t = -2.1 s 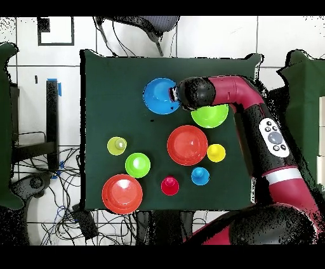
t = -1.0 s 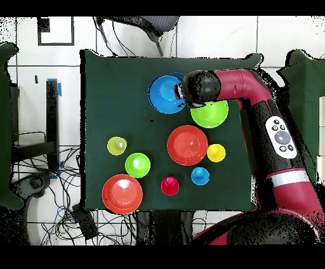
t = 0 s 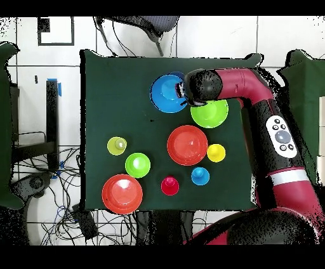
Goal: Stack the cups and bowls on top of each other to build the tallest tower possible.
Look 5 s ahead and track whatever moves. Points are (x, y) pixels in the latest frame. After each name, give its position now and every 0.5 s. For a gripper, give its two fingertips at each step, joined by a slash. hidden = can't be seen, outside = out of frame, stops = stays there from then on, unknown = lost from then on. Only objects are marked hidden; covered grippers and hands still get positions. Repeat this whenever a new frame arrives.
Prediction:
large light blue bowl: (169, 93) (169, 94) (169, 94) (169, 94) (172, 96) (174, 99) (170, 100) (165, 98) (166, 96) (165, 92) (159, 97)
gripper: (186, 86)/(186, 86) (186, 87)/(186, 87) (186, 87)/(186, 87) (186, 87)/(186, 87) (189, 88)/(189, 88) (191, 91)/(191, 91) (185, 92)/(185, 92) (179, 93)/(179, 93) (181, 90)/(181, 90) (181, 89)/(181, 89) (175, 96)/(175, 96)

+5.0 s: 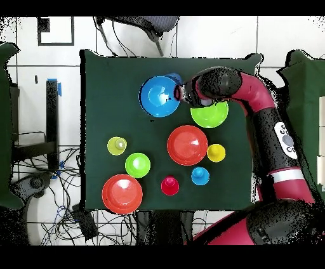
large light blue bowl: (159, 96) (153, 106) (147, 107) stops
gripper: (175, 96)/(175, 96) (169, 105)/(169, 105) (157, 108)/(164, 106) (154, 109)/(162, 107) (157, 109)/(166, 106) (173, 92)/(182, 89) (179, 76)/(189, 73) (177, 72)/(187, 69) (170, 79)/(179, 75) (173, 83)/(183, 79) (179, 83)/(188, 80)

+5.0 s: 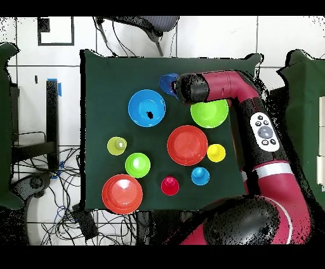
gripper: (179, 83)/(188, 80) (178, 84)/(187, 80) (178, 85)/(187, 81) (177, 87)/(186, 83) (176, 87)/(185, 84) (176, 87)/(184, 83) (170, 93)/(179, 90) (170, 96)/(178, 92) (174, 91)/(177, 90) (180, 88)/(180, 88) (181, 94)/(181, 94)

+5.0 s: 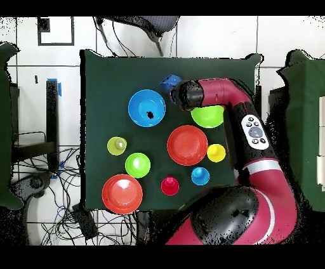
large light blue bowl: (147, 108) (143, 117) (144, 116) (144, 116) (152, 115) (157, 115) (157, 116) (156, 116) (155, 116) (153, 116) (152, 117)
small dark blue bowl: (172, 86) (172, 112) (171, 119) (164, 112) (166, 108) (173, 109) (174, 109) (174, 109) (171, 109) (164, 111) (161, 114)
gripper: (181, 93)/(181, 93) (184, 118)/(184, 118) (181, 122)/(181, 122) (175, 115)/(175, 115) (179, 109)/(179, 109) (185, 111)/(185, 111) (187, 112)/(187, 112) (188, 111)/(188, 111) (181, 112)/(181, 112) (174, 115)/(174, 115) (172, 117)/(172, 117)

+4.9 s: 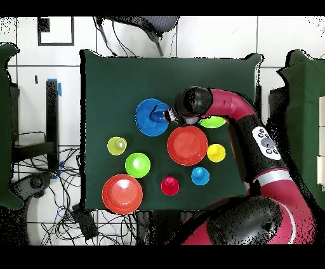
large light blue bowl: (152, 117) (150, 117) (143, 118) (143, 118) (136, 118) stops
small dark blue bowl: (160, 114) (164, 113) (176, 112) (172, 113) (155, 118) (156, 131) (158, 143) (160, 152) (160, 153) (157, 148) (155, 144)
gripper: (172, 117)/(172, 117) (174, 116)/(174, 116) (189, 116)/(189, 116) (185, 116)/(185, 116) (168, 121)/(168, 121) (167, 131)/(167, 131) (170, 146)/(170, 146) (171, 153)/(171, 153) (171, 153)/(171, 153) (169, 154)/(174, 152) (167, 153)/(175, 150)

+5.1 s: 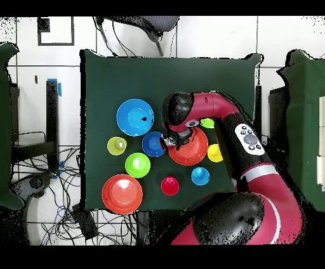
gripper: (167, 154)/(175, 150) (164, 144)/(172, 140) (164, 100)/(173, 98) (166, 76)/(176, 74) (147, 85)/(156, 83) (135, 93)/(144, 90) (129, 106)/(138, 103) (136, 111)/(145, 107) (143, 109)/(151, 105) (144, 108)/(153, 104) (146, 110)/(155, 106)

